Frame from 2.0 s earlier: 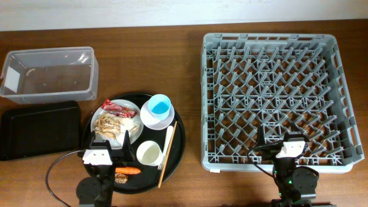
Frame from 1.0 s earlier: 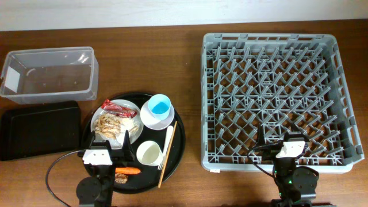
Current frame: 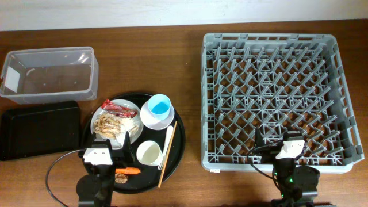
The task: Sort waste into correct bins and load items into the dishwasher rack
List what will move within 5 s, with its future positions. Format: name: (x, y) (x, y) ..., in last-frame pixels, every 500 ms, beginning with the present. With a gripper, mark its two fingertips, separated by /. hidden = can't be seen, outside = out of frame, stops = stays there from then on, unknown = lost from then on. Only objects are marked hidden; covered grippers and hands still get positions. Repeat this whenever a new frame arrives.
red wrapper: (118, 109) (118, 109) (118, 109) (120, 110) (106, 97) (92, 84) (83, 77) (83, 77) (83, 77) hidden (83, 77)
crumpled white napkin: (124, 136) (124, 136) (124, 136) (124, 136) (124, 136) (124, 136) (124, 136) (124, 136) (123, 137) hidden (81, 62)
robot's left gripper: (96, 133)/(127, 133) (91, 128)/(124, 126) (102, 111)/(128, 100) (117, 113)/(127, 106) (121, 95)/(121, 95) (59, 66)/(59, 66) (89, 116)/(108, 103) (110, 139)/(127, 133) (121, 140)/(125, 138) (115, 107)/(115, 107) (69, 64)/(71, 63)

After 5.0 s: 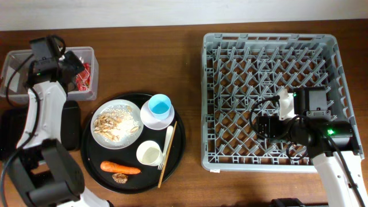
blue cup: (159, 106) (159, 106) (156, 99) (154, 91) (190, 100) (209, 101) (213, 98) (214, 94) (252, 97) (310, 111) (315, 126)
robot's left gripper: (69, 64)/(71, 63) (63, 67)/(79, 57) (141, 104)/(158, 101) (142, 101)/(142, 101) (189, 96)/(189, 96) (206, 97)/(206, 97) (207, 97)/(207, 97) (206, 97)/(209, 99) (148, 95)/(155, 95) (120, 100)/(128, 99) (118, 100)/(129, 99)
robot's right gripper: (255, 127)/(285, 126) (255, 127)/(285, 126) (255, 127)/(285, 126) (255, 128)/(285, 127) (219, 118)/(227, 102) (220, 119)/(221, 99) (220, 116)/(221, 101) (220, 111)/(221, 98) (239, 110)/(249, 108) (333, 124)/(349, 134) (312, 127)/(335, 143)

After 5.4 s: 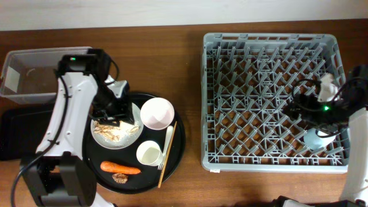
white cup: (149, 154) (149, 152) (162, 92) (208, 87) (209, 89) (258, 85) (312, 95) hidden hidden (330, 107) (330, 107)
robot's left gripper: (121, 125)/(133, 123) (135, 153)/(143, 153) (147, 97)/(147, 97) (196, 84)/(196, 84) (199, 86)/(199, 86) (156, 100)/(172, 102) (112, 107)/(131, 102) (111, 109)/(131, 104) (103, 114)/(124, 108) (80, 120)/(104, 108) (80, 120)/(104, 108)
robot's right gripper: (283, 111)/(306, 121) (279, 111)/(302, 119) (274, 106)/(299, 113) (219, 104)/(224, 83) (217, 100)/(217, 84) (234, 97)/(244, 92) (331, 97)/(347, 104) (321, 95)/(348, 110) (225, 92)/(249, 84) (162, 109)/(179, 100) (169, 111)/(174, 109)

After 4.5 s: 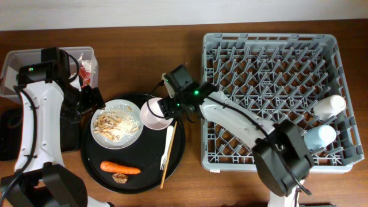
pink bowl: (157, 114) (157, 114) (157, 114) (157, 114) (158, 116) (189, 82) (318, 58) (334, 60) (323, 64) (320, 66) hidden
robot's right gripper: (162, 109)/(179, 100) (169, 111)/(174, 109) (172, 107)/(173, 106) (172, 109)/(177, 107) (172, 111)/(175, 110) (188, 92)/(188, 92) (342, 56)/(342, 57) (335, 66)/(335, 66) (323, 74)/(323, 74) (333, 71)/(333, 71) (300, 79)/(304, 79)

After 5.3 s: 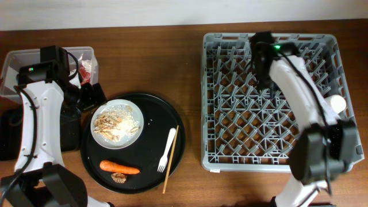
wooden chopstick: (171, 159) (171, 159) (171, 159) (171, 159) (171, 161) (177, 157) (198, 136) (214, 119) stops
robot's right gripper: (273, 85)/(302, 87) (194, 115)/(219, 104) (163, 154)/(180, 150) (168, 154)/(175, 152) (169, 154)/(173, 154) (175, 143)/(175, 143) (215, 107)/(216, 107) (164, 110)/(190, 103) (153, 154)/(173, 148) (167, 148)/(170, 148) (201, 109)/(201, 109)

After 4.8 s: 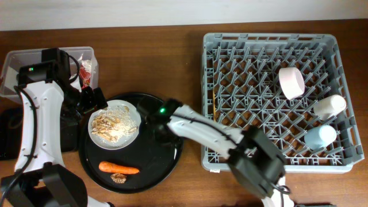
grey plate: (114, 125) (114, 125) (114, 125) (114, 125) (114, 125) (112, 125) (103, 121) (83, 118) (64, 114) (57, 108) (52, 101)
rice and food scraps: (113, 125) (113, 125) (113, 125) (113, 125) (113, 125) (111, 125) (102, 122) (81, 125) (61, 128) (54, 132) (54, 132)
robot's left gripper: (78, 122)/(106, 109) (78, 122)/(106, 109) (98, 110)/(126, 100) (128, 111)/(153, 104) (139, 117)/(151, 115) (139, 119)/(139, 119) (132, 117)/(132, 117) (90, 108)/(90, 108) (71, 98)/(71, 98) (61, 92)/(61, 92) (53, 92)/(53, 92)
robot's right gripper: (173, 139)/(173, 139) (216, 115)/(219, 115) (246, 90)/(268, 94) (281, 95)/(306, 103) stops

